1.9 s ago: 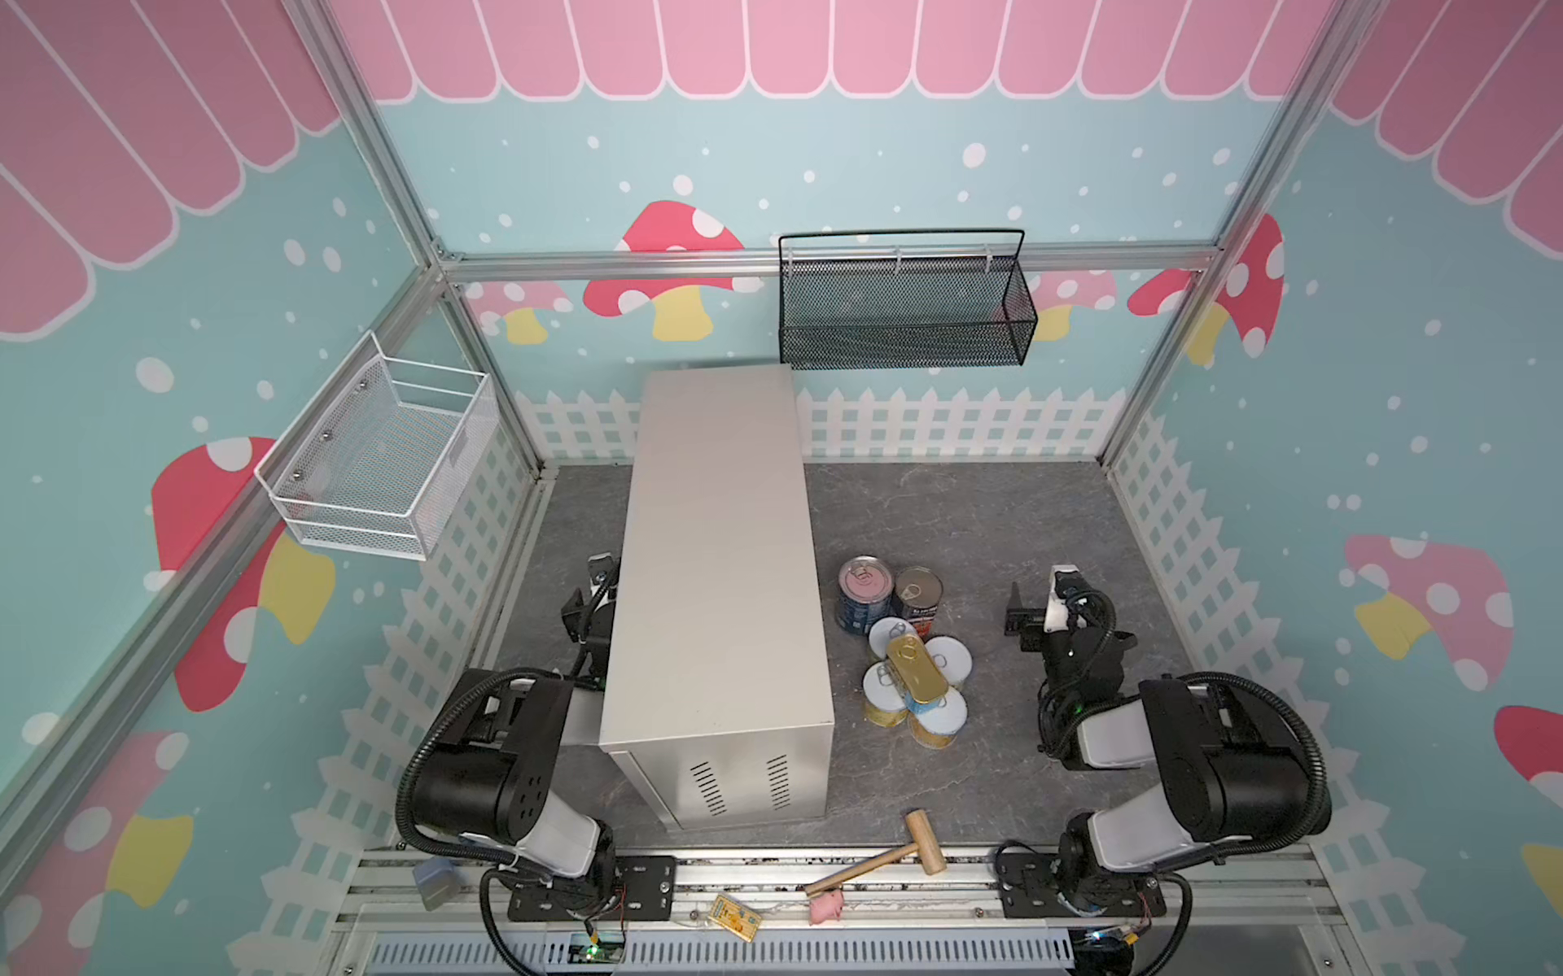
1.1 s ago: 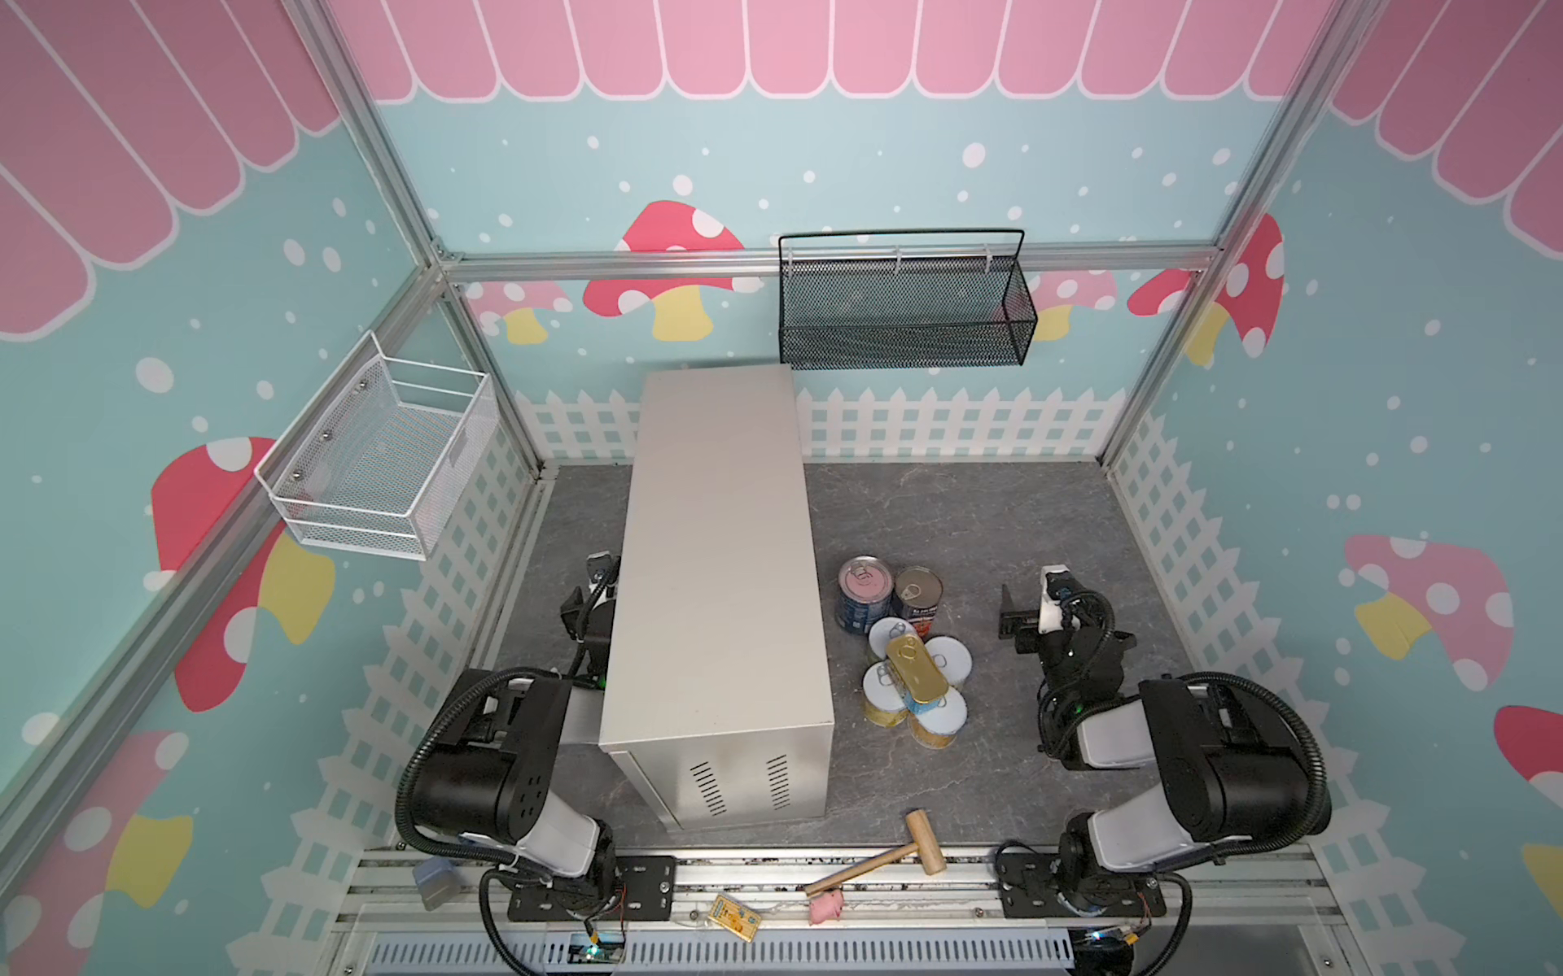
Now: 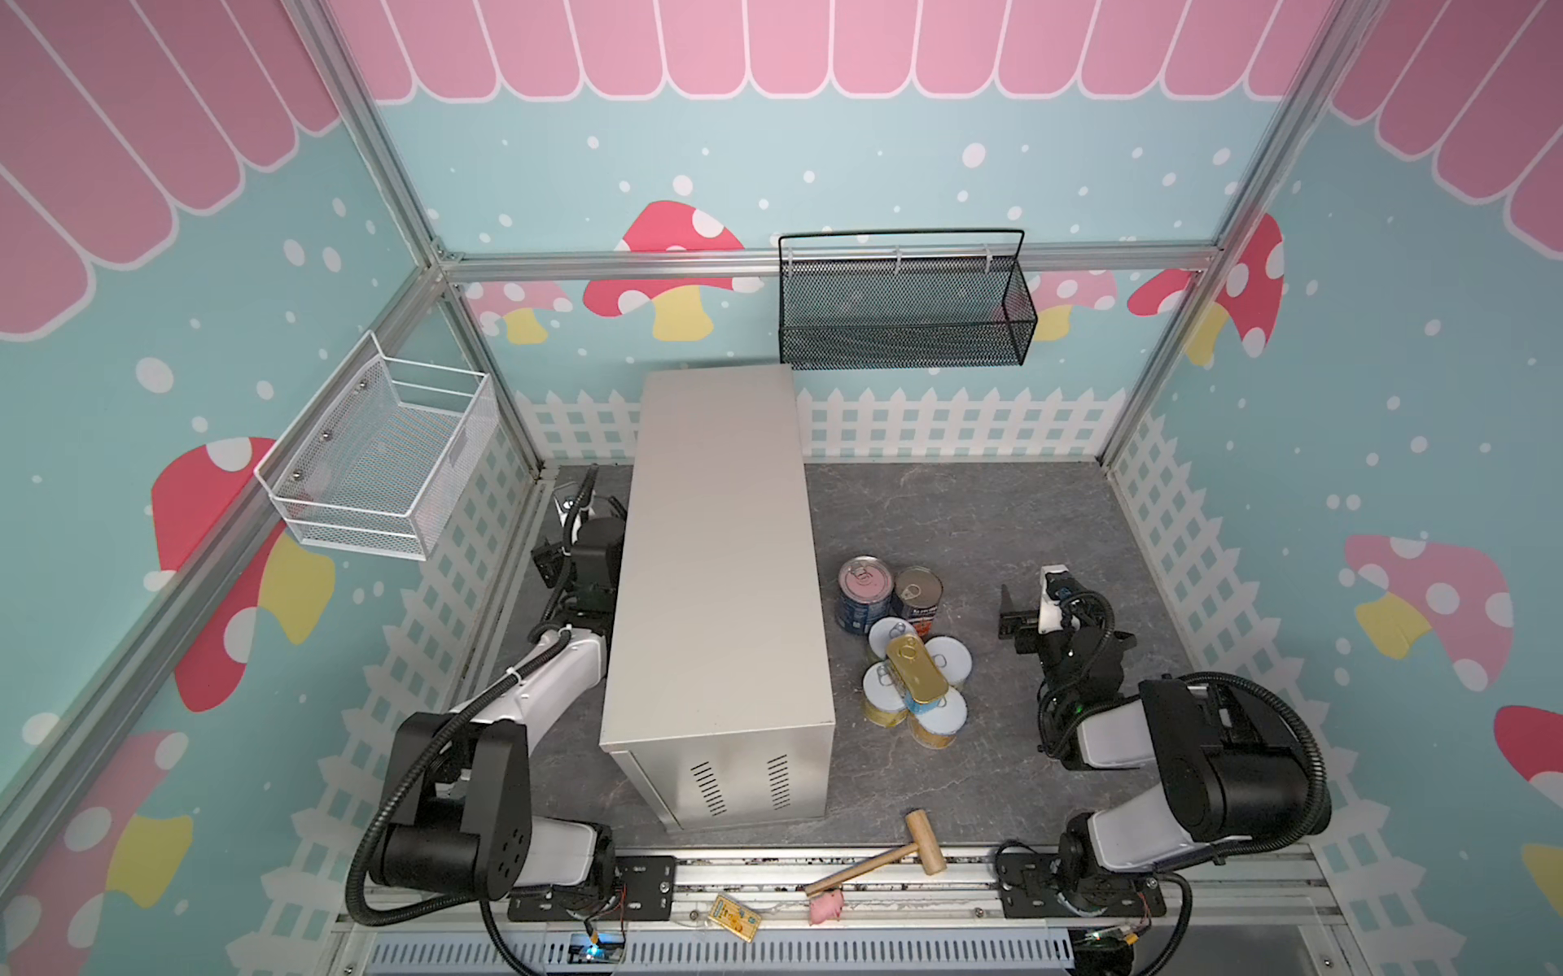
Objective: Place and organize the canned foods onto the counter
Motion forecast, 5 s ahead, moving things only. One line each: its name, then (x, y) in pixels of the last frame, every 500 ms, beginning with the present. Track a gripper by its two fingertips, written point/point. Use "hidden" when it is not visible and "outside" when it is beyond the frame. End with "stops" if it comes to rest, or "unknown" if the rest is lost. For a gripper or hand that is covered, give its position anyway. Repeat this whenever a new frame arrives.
gold-lidded rectangular tin: (916, 671) (916, 671) (916, 671) (916, 671) (916, 671) (916, 671) (916, 671) (926, 661) (953, 636) (1000, 621) (1006, 640)
robot's left gripper: (549, 537)/(613, 513) (470, 494)/(550, 462) (502, 480)/(589, 461) (651, 487)/(725, 507) (678, 509)/(749, 535) (664, 505)/(737, 533) (675, 500)/(746, 527) (676, 502)/(748, 529) (683, 506)/(752, 534) (779, 570)/(835, 629) (844, 591)/(895, 666)
robot's right gripper: (1005, 588)/(1069, 583) (1004, 588)/(1068, 583) (1016, 523)/(1083, 524) (928, 601)/(984, 582) (898, 698)/(952, 671) (899, 695)/(946, 676) (897, 689)/(939, 673) (898, 685)/(931, 672) (932, 654)/(964, 647) (992, 627)/(1026, 629) (995, 652)/(1027, 657)

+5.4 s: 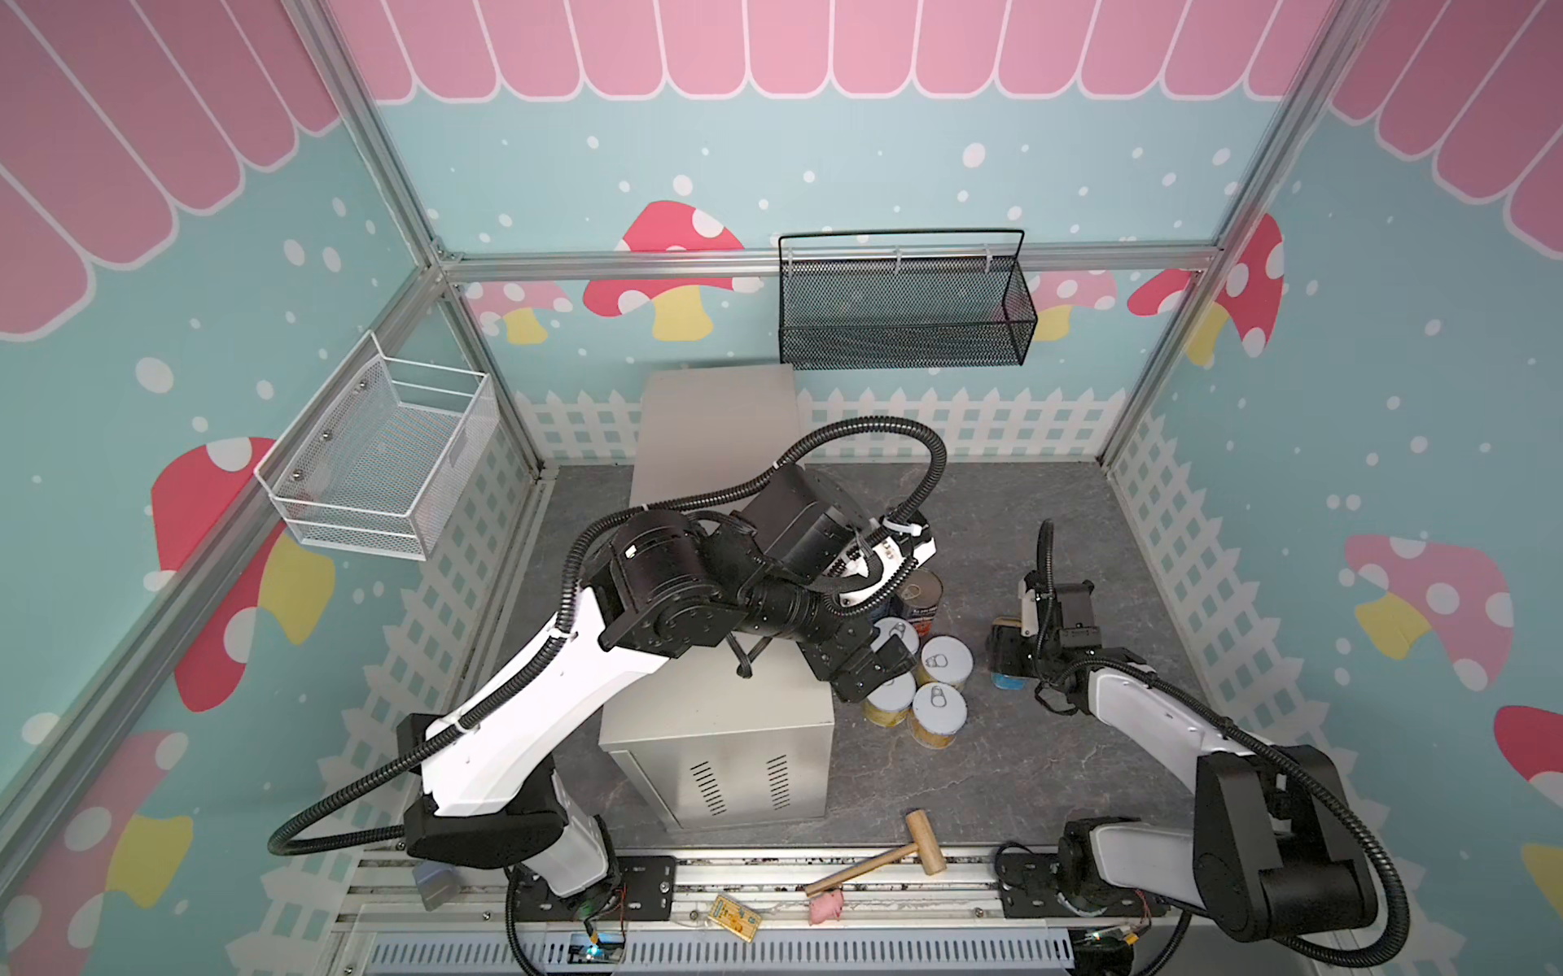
navy and red tomato can: (916, 600) (916, 600) (916, 600) (916, 600) (919, 598) (929, 569) (937, 510) (901, 477) (837, 475) (795, 503) (754, 532)
robot's left gripper: (856, 589)/(907, 665) (857, 586)/(908, 663) (853, 586)/(904, 664) (841, 590)/(891, 669) (823, 589)/(876, 668) (817, 581)/(870, 661) (788, 551)/(845, 635) (726, 531)/(791, 616) (678, 534)/(746, 618) stops
robot's right gripper: (987, 644)/(1028, 649) (954, 598)/(1007, 586) (903, 602)/(951, 582) (896, 598)/(944, 582) (897, 583)/(933, 570) (908, 573)/(946, 556) (916, 510)/(952, 479) (913, 458)/(938, 409) (811, 479)/(830, 429) (732, 540)/(753, 487) (711, 533)/(735, 472)

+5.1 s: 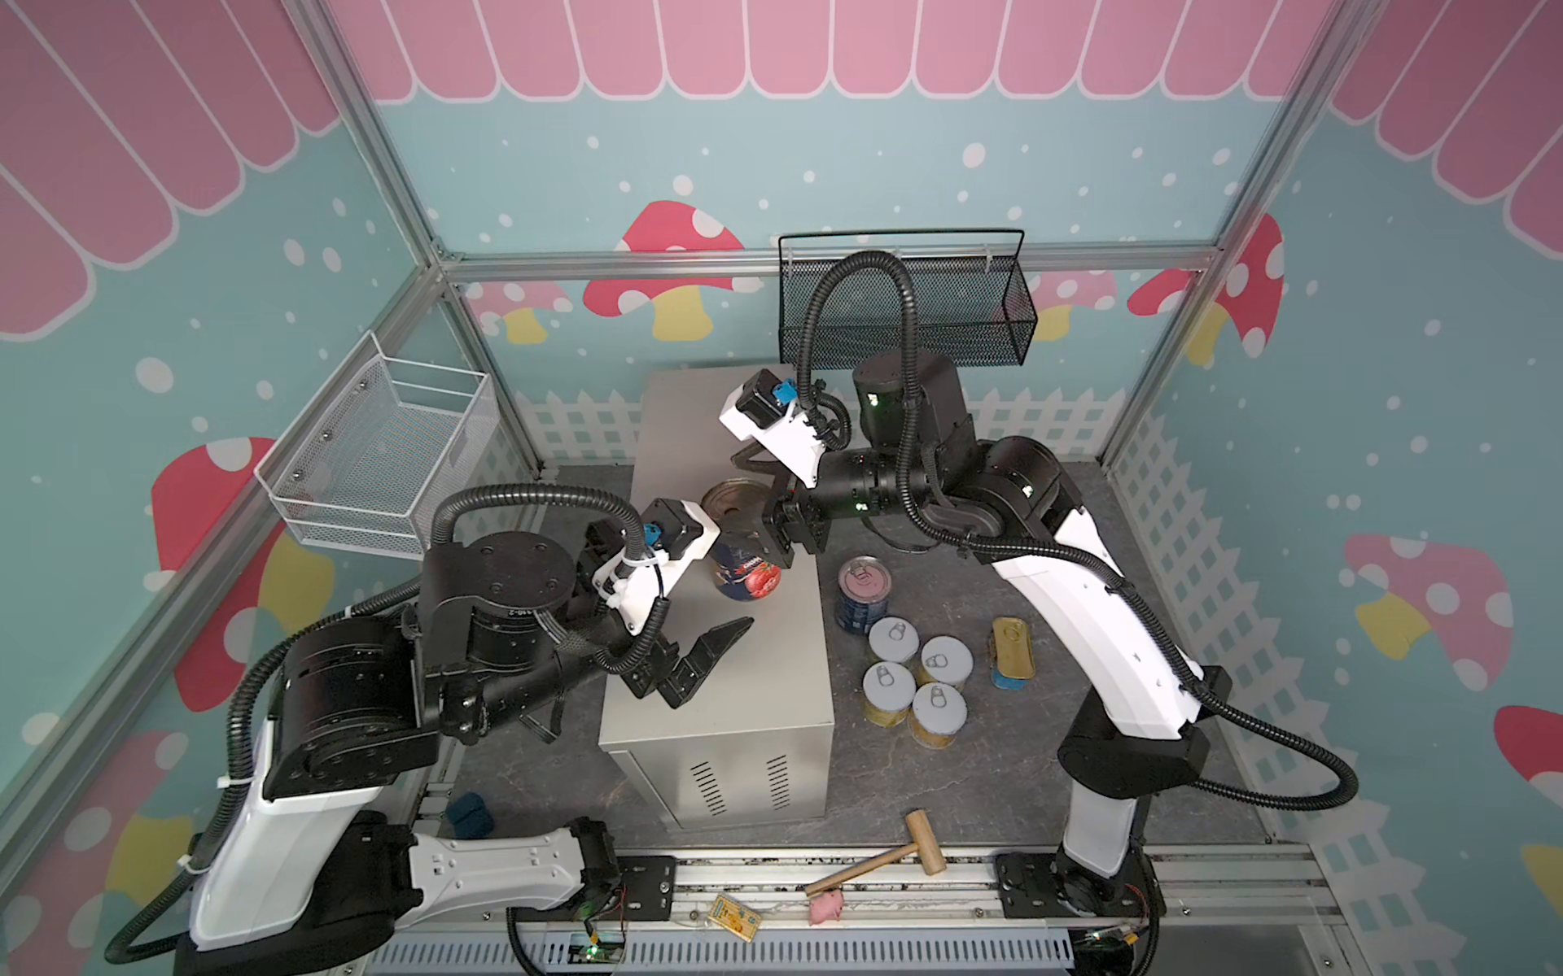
navy and red tomato can: (742, 539) (742, 539) (742, 539) (732, 497) (718, 445) (702, 399) (689, 385) stops
robot's left gripper: (679, 540)/(747, 621) (680, 510)/(756, 576) (708, 493)/(776, 543) (715, 470)/(768, 503) (702, 407)/(755, 430) (671, 360)/(723, 374) (659, 345)/(710, 357) (645, 339)/(714, 355) (609, 318)/(689, 334) (645, 432)/(716, 461) (696, 522)/(758, 567)
robot's right gripper: (708, 530)/(735, 465) (802, 544)/(844, 462) (842, 597)/(884, 517) (843, 657)/(872, 574) (849, 672)/(874, 589) (859, 665)/(892, 590) (852, 661)/(887, 590) (849, 656)/(887, 587) (867, 618)/(926, 572) (872, 615)/(933, 587) (859, 617)/(906, 597)

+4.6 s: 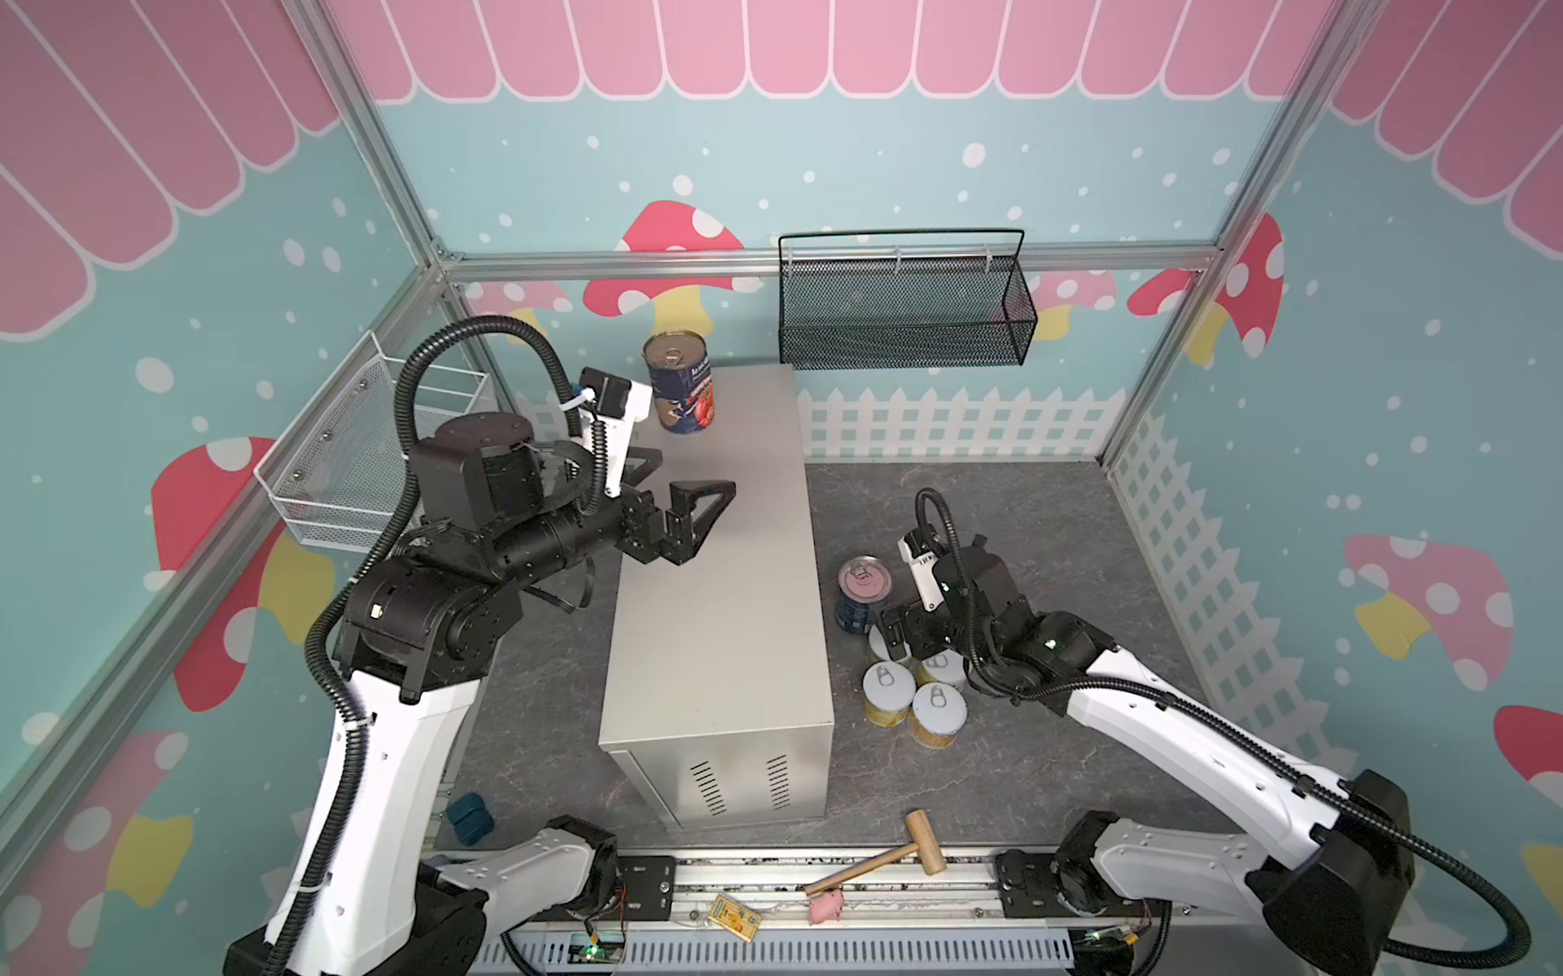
blue soup can with pinkish lid: (862, 595) (862, 594) (858, 587) (856, 584) (855, 583) (862, 585) (877, 569) (896, 530) (889, 524) (851, 518) (814, 494)
robot's left gripper: (662, 457)/(730, 489) (696, 528)/(758, 575) (692, 534)/(754, 585) (691, 533)/(753, 585) (691, 531)/(753, 585) (694, 532)/(756, 585) (696, 532)/(758, 586) (695, 533)/(756, 589) (694, 535)/(755, 593) (689, 534)/(750, 593) (680, 541)/(741, 604)
robot's right gripper: (873, 616)/(934, 591) (857, 614)/(902, 595) (843, 595)/(887, 577) (832, 588)/(880, 569) (831, 578)/(877, 560) (836, 581)/(880, 561) (858, 562)/(904, 535) (877, 537)/(924, 500) (887, 536)/(921, 476) (852, 532)/(868, 468) (809, 494)/(825, 442)

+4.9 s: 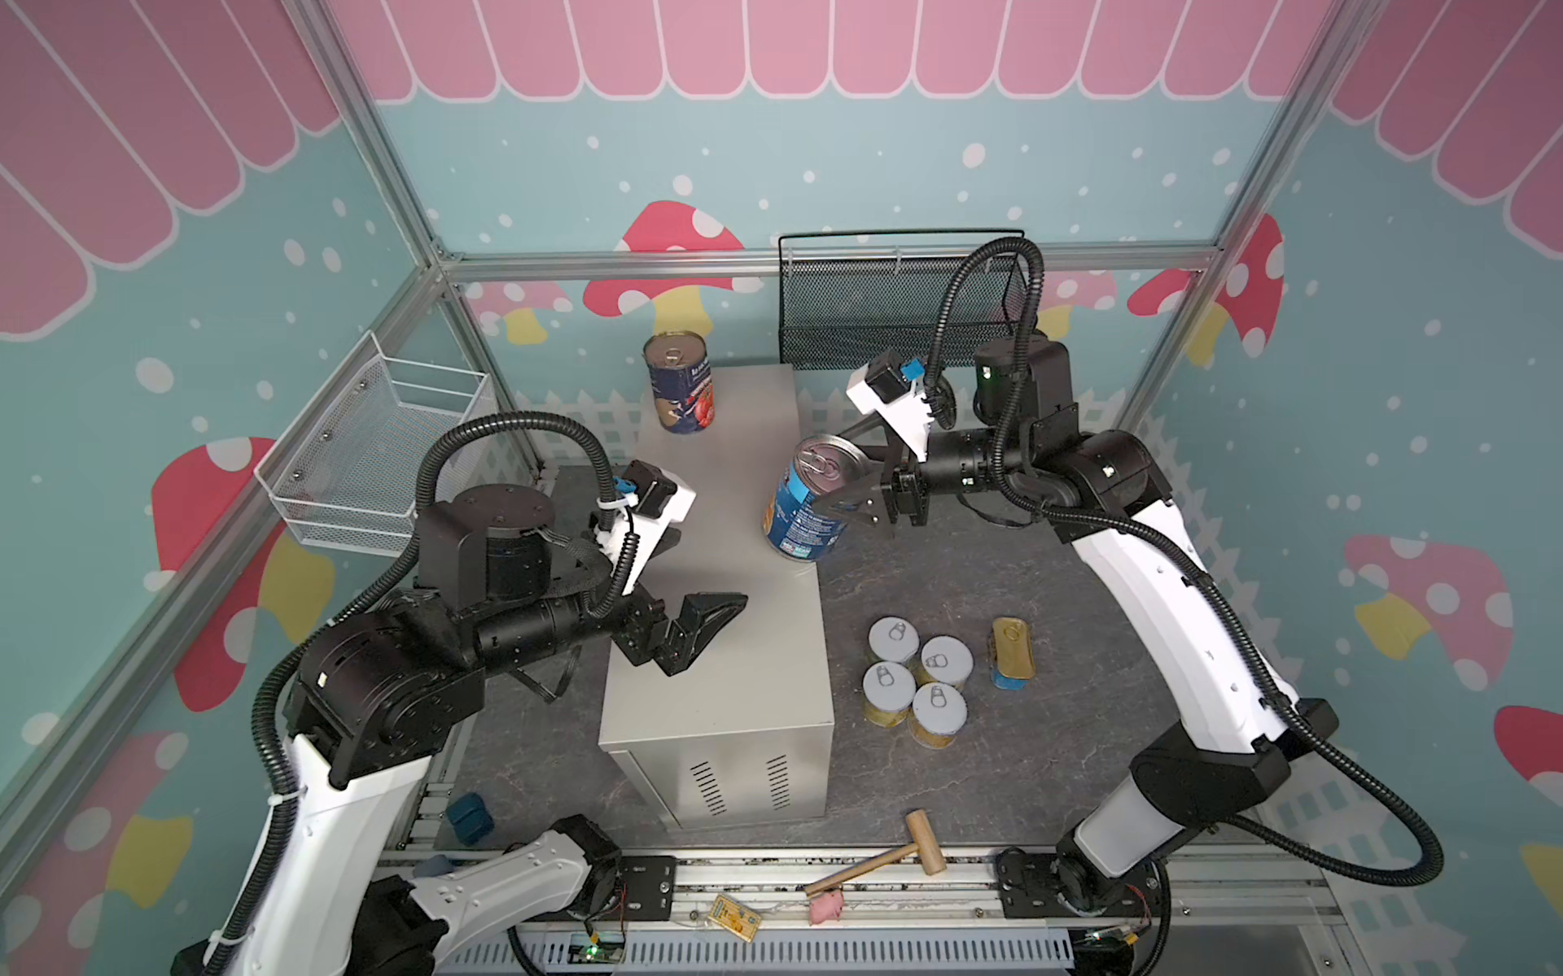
blue soup can with pinkish lid: (818, 498) (796, 481) (772, 476) (757, 447) (747, 402) (762, 382) (760, 378) (754, 376) stops
robot's right gripper: (815, 502)/(831, 448) (792, 480)/(809, 430) (756, 475)/(777, 424) (729, 438)/(766, 394) (717, 389)/(764, 354) (733, 364)/(781, 334) (734, 364)/(780, 332) (724, 362)/(767, 330) stops

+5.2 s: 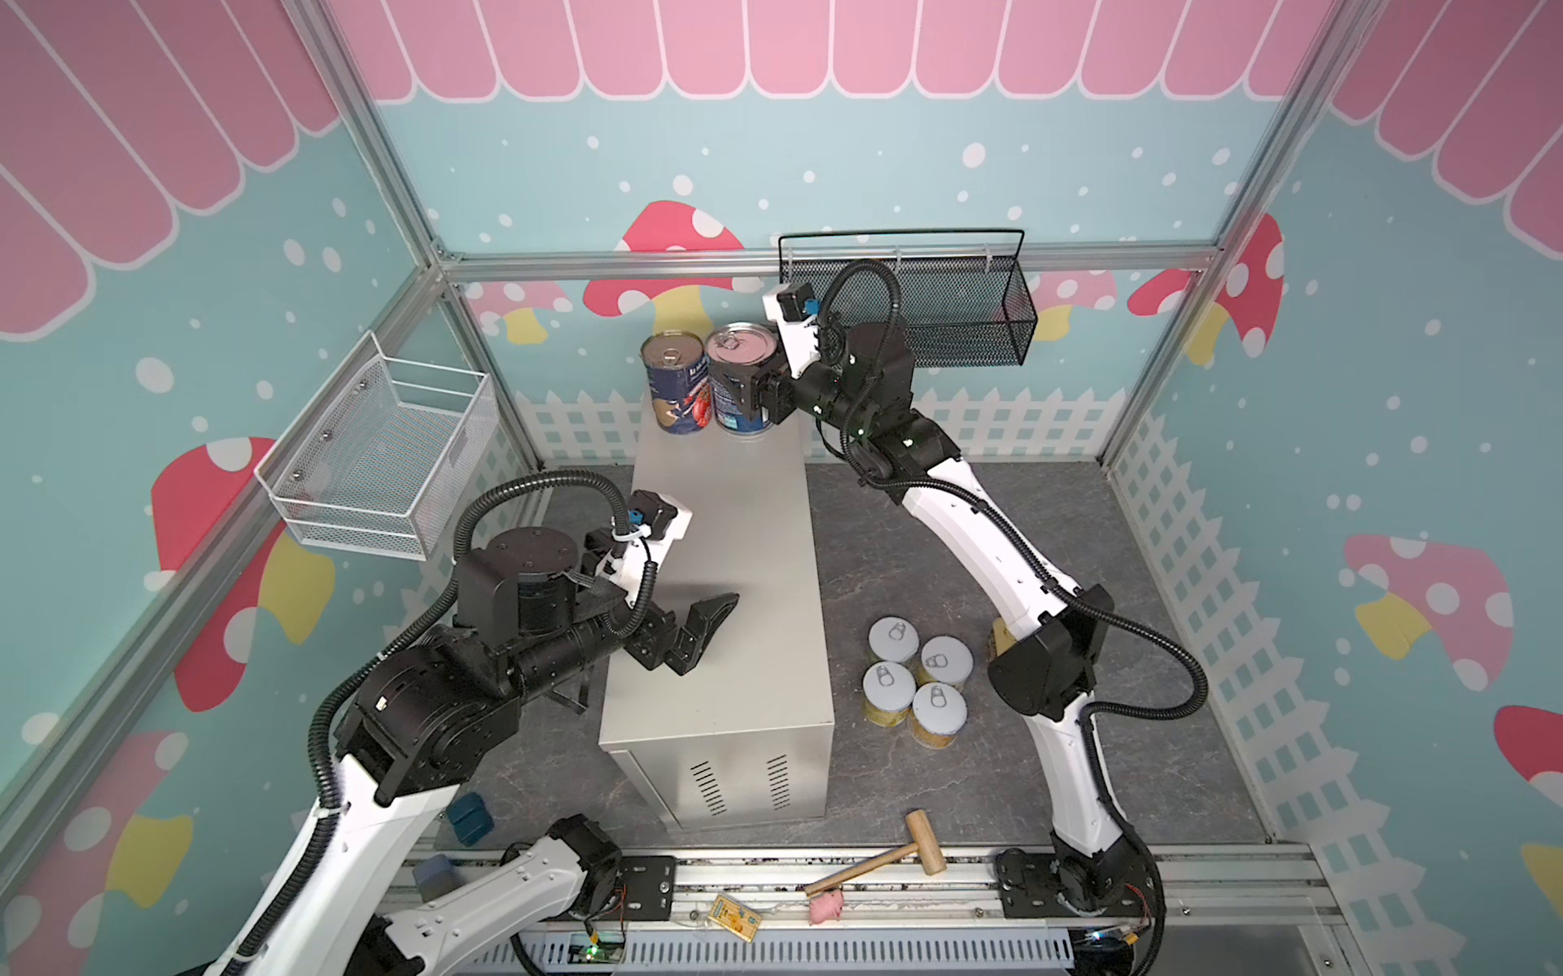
robot's left gripper: (667, 545)/(734, 599) (669, 543)/(737, 597) (669, 543)/(737, 597) (669, 543)/(737, 597) (670, 534)/(739, 587) (618, 484)/(704, 511) (578, 482)/(667, 486) (597, 504)/(681, 520) stops
robot's right gripper: (716, 365)/(759, 332) (720, 365)/(764, 333) (722, 365)/(766, 333) (720, 373)/(769, 337) (737, 403)/(782, 363) (837, 465)/(893, 419) (898, 535)/(961, 495) (832, 502)/(886, 460) (779, 460)/(829, 421) (764, 432)/(817, 399) (760, 437)/(811, 403)

